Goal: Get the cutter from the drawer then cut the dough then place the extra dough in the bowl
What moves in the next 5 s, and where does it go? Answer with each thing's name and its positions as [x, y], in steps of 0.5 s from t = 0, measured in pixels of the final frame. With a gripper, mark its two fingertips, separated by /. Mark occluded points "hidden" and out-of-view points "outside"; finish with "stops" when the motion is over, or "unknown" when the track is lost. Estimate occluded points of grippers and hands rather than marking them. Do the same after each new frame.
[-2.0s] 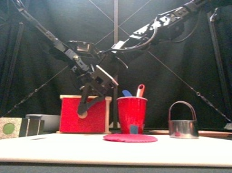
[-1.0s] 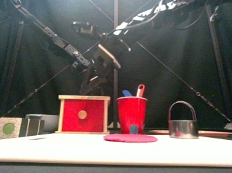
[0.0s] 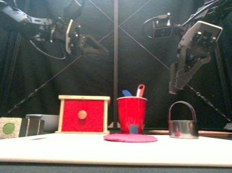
round metal cutter with handle: [183, 123] [183, 122] [170, 118] [139, 109] [132, 117] [131, 119] stops
left gripper: [108, 53]/[107, 54] [96, 51]/[95, 52] [88, 53]/[87, 55] [86, 62]/[85, 64] [84, 66]/[83, 67] [83, 68]/[82, 69] [84, 67]/[83, 70] [96, 67]/[95, 76] [112, 82]/[108, 90] [116, 92]/[113, 98] [122, 101]/[119, 104]
right gripper: [178, 88]/[172, 94] [180, 105]/[175, 106] [168, 111]/[165, 110] [138, 102]/[137, 101] [130, 107]/[129, 106] [128, 104]/[127, 104] [132, 86]/[134, 89] [146, 89]/[149, 93] [150, 103]/[153, 107] [146, 103]/[149, 108] [136, 104]/[139, 108]

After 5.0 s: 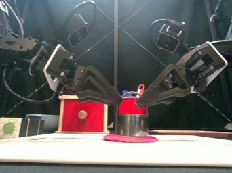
round metal cutter with handle: [132, 119] [133, 120] [132, 120] [132, 121] [132, 122] [132, 123] [132, 123] [132, 123] [132, 123] [131, 122] [126, 121]
flat pink dough: [130, 138] [130, 138] [130, 138] [131, 138] [131, 139] [131, 139] [131, 139] [131, 139] [131, 139] [130, 139] [124, 138]
left gripper: [122, 100]/[119, 104] [123, 108]/[121, 110] [122, 111]/[120, 113] [122, 114]/[120, 115] [121, 116]/[120, 118] [121, 116]/[120, 118] [121, 117]/[120, 118] [121, 117]/[120, 118] [121, 116]/[120, 118] [121, 115]/[119, 118] [116, 115]/[114, 117]
right gripper: [136, 103]/[139, 108] [138, 110]/[141, 113] [137, 113]/[140, 116] [136, 115]/[139, 117] [135, 116]/[139, 118] [135, 117]/[139, 119] [135, 117]/[139, 119] [134, 117]/[138, 119] [134, 117]/[138, 119] [133, 115]/[137, 118] [130, 114]/[134, 117]

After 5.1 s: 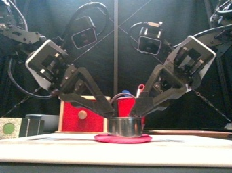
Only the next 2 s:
left gripper: [115, 114]/[113, 117] [113, 97]/[111, 100] [105, 120]/[103, 122] [108, 133]/[105, 134] [108, 133]/[105, 135]
right gripper: [130, 114]/[133, 117] [125, 108]/[128, 112] [123, 103]/[127, 107] [120, 106]/[124, 109] [118, 105]/[122, 108]

